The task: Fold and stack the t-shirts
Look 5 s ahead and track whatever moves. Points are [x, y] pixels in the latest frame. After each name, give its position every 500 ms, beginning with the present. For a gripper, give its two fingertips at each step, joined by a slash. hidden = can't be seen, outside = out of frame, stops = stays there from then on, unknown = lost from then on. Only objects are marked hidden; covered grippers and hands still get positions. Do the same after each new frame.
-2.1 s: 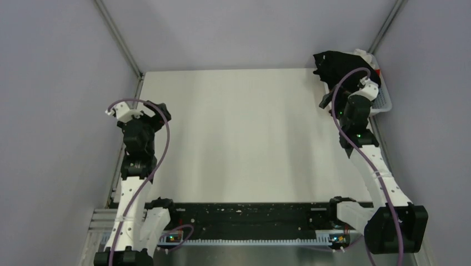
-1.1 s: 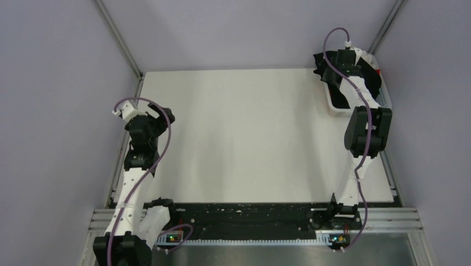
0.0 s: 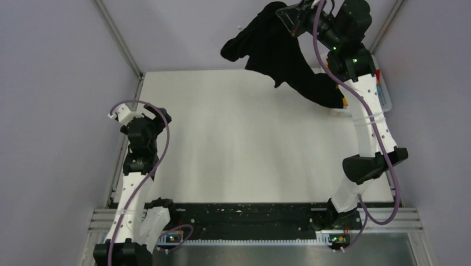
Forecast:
black t-shirt: [281, 57] [240, 78] [244, 106] [258, 122] [259, 123] [259, 123] [257, 125] [254, 126] [245, 107] [235, 87] [235, 93]
robot's left gripper: [147, 123]/[163, 109] [143, 127]/[158, 112] [157, 130]/[171, 116] [194, 120]/[207, 110] [219, 112]/[232, 106] [231, 110]/[231, 110] [223, 117]/[223, 117] [220, 119]/[220, 119] [213, 114]/[213, 114] [176, 72]/[176, 72] [151, 76]/[151, 76]
robot's right gripper: [276, 10]/[277, 10] [236, 13]/[236, 13] [280, 68]/[280, 68] [298, 117]/[321, 119] [263, 112]/[282, 104] [255, 121]/[270, 111] [261, 114]/[272, 109] [261, 110]/[265, 109] [273, 98]/[274, 98] [311, 52]/[312, 52] [331, 50]/[332, 50]

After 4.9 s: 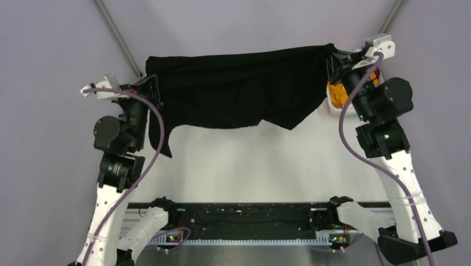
black t-shirt: [235, 90] [240, 112] [251, 125] stops
robot's left gripper: [152, 73]/[152, 73] [152, 77]/[152, 77] [190, 85]/[199, 82] [183, 89]/[200, 83] [152, 148]/[166, 133] [160, 159]/[172, 145] [161, 152]/[170, 142] [164, 149]/[169, 144] [170, 147]/[170, 147] stops
robot's right gripper: [328, 47]/[329, 46] [345, 58]/[347, 57] [301, 75]/[303, 75] [294, 81]/[315, 82] [297, 96]/[319, 99] [293, 101]/[315, 102] [293, 99]/[315, 101] [296, 99]/[318, 101] [293, 108]/[315, 110] [271, 174]/[290, 167] [277, 185]/[290, 181]

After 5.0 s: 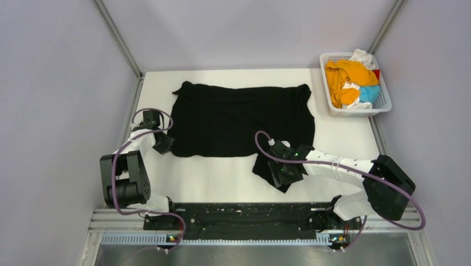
black t-shirt: [247, 126] [247, 126] [242, 118] [236, 105] [235, 93] [240, 107] [250, 129] [236, 141] [245, 150] [243, 146] [243, 144]
robot's left gripper: [170, 149]/[170, 149] [170, 151]/[170, 151] [170, 149]/[170, 149] [163, 104]/[163, 104] [127, 62]/[127, 62] [89, 69]/[89, 69] [75, 63]/[75, 63] [145, 70]/[145, 70] [170, 105]/[170, 105] [173, 92]/[173, 92] [171, 87]/[179, 72]
robot's right gripper: [278, 185]/[291, 181] [281, 185]/[286, 184] [288, 171]/[288, 171] [299, 90]/[300, 90] [339, 28]/[340, 28] [379, 20]/[380, 20] [437, 8]/[438, 7] [314, 29]/[315, 29] [299, 77]/[299, 77] [295, 74]/[296, 74] [278, 64]/[296, 65]

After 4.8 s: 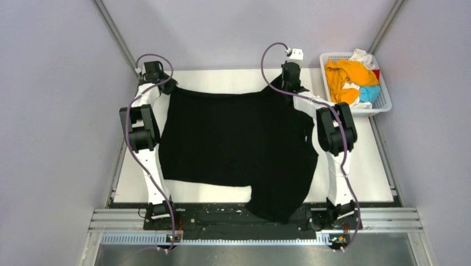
black t-shirt: [243, 144] [243, 144] [243, 144] [243, 143] [243, 143] [243, 142] [245, 139] [245, 134] stops
robot's left gripper: [173, 88]/[177, 83] [172, 85]/[182, 72] [188, 108]/[202, 97] [186, 121]/[200, 110] [184, 125]/[199, 114] [184, 116]/[199, 105] [187, 113]/[201, 102] [188, 105]/[201, 94] [168, 132]/[183, 118] [155, 174]/[167, 157] [159, 167]/[165, 154]
robot's right gripper: [289, 71]/[291, 71] [273, 78]/[291, 78] [261, 89]/[276, 92] [256, 85]/[271, 89] [241, 72]/[256, 72] [265, 93]/[284, 94] [274, 108]/[293, 110] [276, 97]/[295, 99] [286, 96]/[306, 99] [287, 107]/[307, 110] [288, 107]/[309, 110]

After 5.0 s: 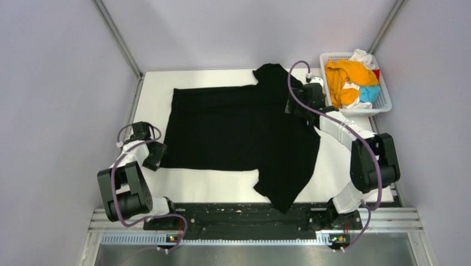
black t-shirt: [245, 133] [245, 133] [246, 133] [247, 134] [247, 135] [246, 135] [244, 140] [243, 135] [242, 128] [242, 124] [242, 121]
robot's left gripper: [159, 167]/[165, 154] [164, 160]/[168, 152] [169, 155]/[169, 155] [166, 166]/[166, 166] [166, 167]/[166, 167] [166, 166]/[166, 166] [160, 172]/[160, 172] [161, 166]/[161, 166] [163, 150]/[163, 150] [164, 142]/[164, 142] [163, 138]/[163, 138]
robot's right gripper: [289, 107]/[309, 110] [291, 107]/[311, 110] [292, 110]/[312, 114] [275, 131]/[296, 130] [274, 195]/[290, 189] [281, 201]/[285, 200] [284, 207]/[285, 207] [279, 171]/[280, 171] [282, 140]/[283, 140] [285, 126]/[285, 126] [287, 116]/[288, 115]

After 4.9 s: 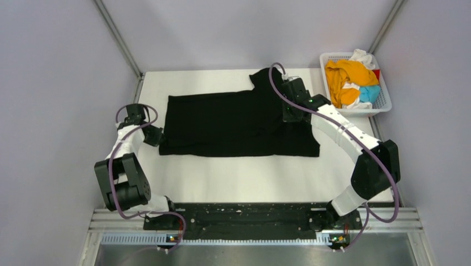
black t-shirt: [242, 121] [242, 120] [242, 120] [242, 120] [242, 120] [242, 120] [242, 120] [243, 121] [247, 138] [249, 149] [249, 151]
robot's left gripper: [163, 140]/[163, 140] [161, 141]/[166, 129] [165, 130]/[176, 113] [178, 141]/[191, 126] [178, 141]/[191, 127] [182, 140]/[195, 126] [180, 141]/[194, 128] [188, 137]/[202, 125] [187, 161]/[200, 147] [181, 171]/[195, 155] [160, 135]/[172, 119]
robot's right gripper: [287, 117]/[288, 117] [279, 109]/[283, 109] [272, 110]/[292, 109] [257, 118]/[275, 119] [254, 98]/[272, 100] [252, 118]/[270, 121] [245, 105]/[262, 106] [268, 134]/[287, 134] [277, 160]/[297, 161] [279, 159]/[301, 161] [283, 105]/[305, 110]

